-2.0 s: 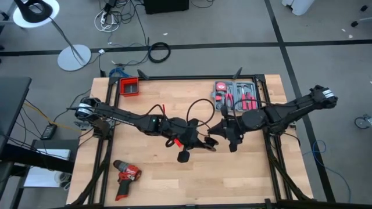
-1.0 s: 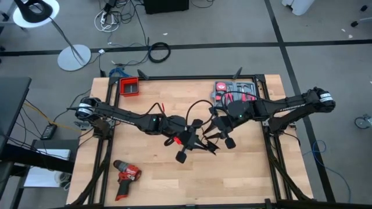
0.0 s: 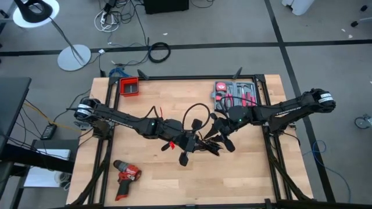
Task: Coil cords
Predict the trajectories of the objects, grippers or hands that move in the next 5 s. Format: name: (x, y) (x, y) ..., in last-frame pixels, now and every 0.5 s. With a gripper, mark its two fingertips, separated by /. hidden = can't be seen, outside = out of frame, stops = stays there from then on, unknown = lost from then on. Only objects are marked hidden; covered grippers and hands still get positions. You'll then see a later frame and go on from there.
black cord: (213, 146) (212, 145) (211, 144) (211, 143) (211, 143) (211, 143) (209, 141) (208, 139) (209, 139) (213, 143) (214, 146)
robot's left gripper: (210, 148)/(210, 148) (210, 145)/(210, 145) (210, 144)/(210, 144) (210, 144)/(210, 144) (210, 141)/(210, 141) (206, 143)/(206, 143) (204, 142)/(204, 142) (196, 137)/(196, 137) (195, 139)/(195, 139) (202, 146)/(202, 146) (206, 151)/(206, 151)
robot's right gripper: (206, 142)/(204, 139) (208, 145)/(206, 142) (209, 147)/(207, 145) (209, 147)/(209, 147) (212, 151)/(212, 151) (216, 145)/(216, 145) (225, 145)/(225, 145) (231, 151)/(231, 151) (229, 145)/(229, 145) (221, 137)/(221, 137) (211, 136)/(211, 136)

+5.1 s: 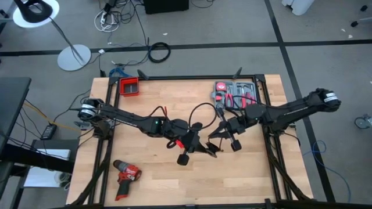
black cord: (214, 147) (213, 149) (213, 150) (214, 150) (215, 150) (214, 149) (213, 149) (212, 148) (210, 148) (208, 149) (205, 149)
robot's left gripper: (207, 152)/(207, 152) (207, 155)/(207, 155) (208, 154)/(208, 154) (208, 150)/(208, 150) (207, 150)/(207, 150) (207, 149)/(207, 149) (208, 146)/(208, 146) (204, 149)/(204, 149) (202, 151)/(202, 151) (202, 151)/(202, 151) (199, 153)/(199, 153)
robot's right gripper: (209, 137)/(209, 137) (203, 141)/(203, 141) (207, 148)/(205, 145) (213, 158)/(211, 155) (225, 164)/(223, 161) (227, 158)/(224, 155) (222, 160)/(219, 156) (224, 161)/(220, 157) (227, 162)/(221, 157) (224, 157)/(217, 151) (223, 145)/(219, 138)

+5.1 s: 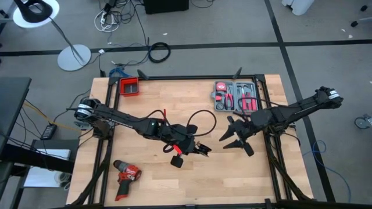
black cord: (205, 149) (207, 148) (208, 147) (208, 146) (208, 146) (208, 146) (210, 145) (208, 142) stops
robot's left gripper: (199, 153)/(199, 153) (203, 153)/(203, 153) (207, 150)/(207, 150) (208, 149)/(208, 149) (208, 148)/(208, 148) (208, 148)/(208, 148) (205, 146)/(205, 146) (201, 145)/(201, 145) (200, 148)/(200, 148) (202, 148)/(202, 148) (204, 148)/(204, 148)
robot's right gripper: (223, 148)/(220, 141) (213, 148)/(212, 142) (203, 150)/(202, 144) (201, 148)/(200, 142) (199, 148)/(199, 142) (200, 147)/(200, 147) (214, 154)/(214, 154) (218, 154)/(218, 154) (218, 150)/(217, 149) (216, 148)/(214, 146) (211, 146)/(210, 143)

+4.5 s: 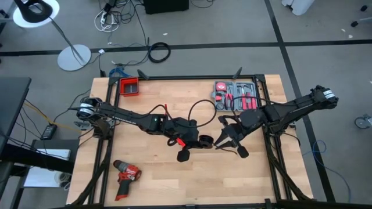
black cord: (209, 142) (209, 142) (209, 142) (208, 142) (208, 143) (208, 145) (208, 148) (207, 148) (209, 150) (210, 147) (210, 145)
robot's left gripper: (202, 148)/(202, 148) (204, 148)/(204, 148) (205, 148)/(205, 148) (206, 148)/(206, 148) (205, 151)/(205, 151) (206, 153)/(206, 153) (205, 157)/(205, 157) (204, 159)/(204, 159) (205, 158)/(205, 158) (208, 156)/(208, 156) (209, 154)/(209, 154)
robot's right gripper: (216, 148)/(214, 146) (211, 146)/(210, 143) (210, 148)/(208, 144) (209, 146)/(206, 141) (204, 141)/(201, 136) (203, 140)/(201, 135) (201, 134)/(199, 129) (206, 131)/(205, 126) (210, 138)/(210, 134) (210, 145)/(209, 140) (206, 147)/(205, 142)

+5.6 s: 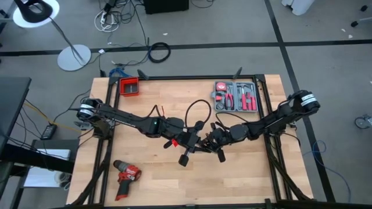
robot's left gripper: (211, 152)/(211, 152) (211, 152)/(211, 152) (211, 152)/(211, 152) (211, 149)/(211, 149) (208, 146)/(208, 146) (203, 145)/(203, 145) (200, 150)/(200, 150) (203, 153)/(203, 153) (205, 155)/(205, 155) stops
robot's right gripper: (200, 148)/(199, 143) (197, 148)/(196, 144) (198, 149)/(197, 149) (207, 161)/(207, 161) (220, 161)/(220, 161) (221, 153)/(221, 153) (220, 151)/(220, 151) (213, 149)/(213, 149) (206, 140)/(206, 140) (203, 138)/(202, 137) (202, 135)/(201, 134)

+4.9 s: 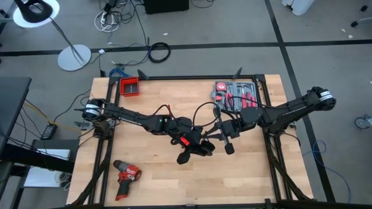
black cord: (208, 146) (207, 149) (209, 149) (210, 146) (211, 143) (213, 140) (213, 139) (214, 139) (212, 140) (209, 140) (207, 142)
robot's left gripper: (204, 157)/(204, 157) (205, 158)/(205, 158) (206, 158)/(206, 158) (206, 159)/(206, 159) (207, 156)/(207, 156) (212, 146)/(212, 146) (213, 144)/(213, 144) (215, 144)/(215, 144) (211, 144)/(211, 144) (204, 151)/(204, 151) (202, 151)/(202, 151)
robot's right gripper: (202, 135)/(201, 135) (204, 144)/(203, 141) (209, 143)/(207, 138) (217, 135)/(216, 130) (220, 151)/(219, 147) (217, 153)/(216, 149) (216, 150)/(215, 147) (214, 147)/(214, 146) (222, 159)/(221, 159) (218, 150)/(218, 150) (222, 154)/(222, 154)

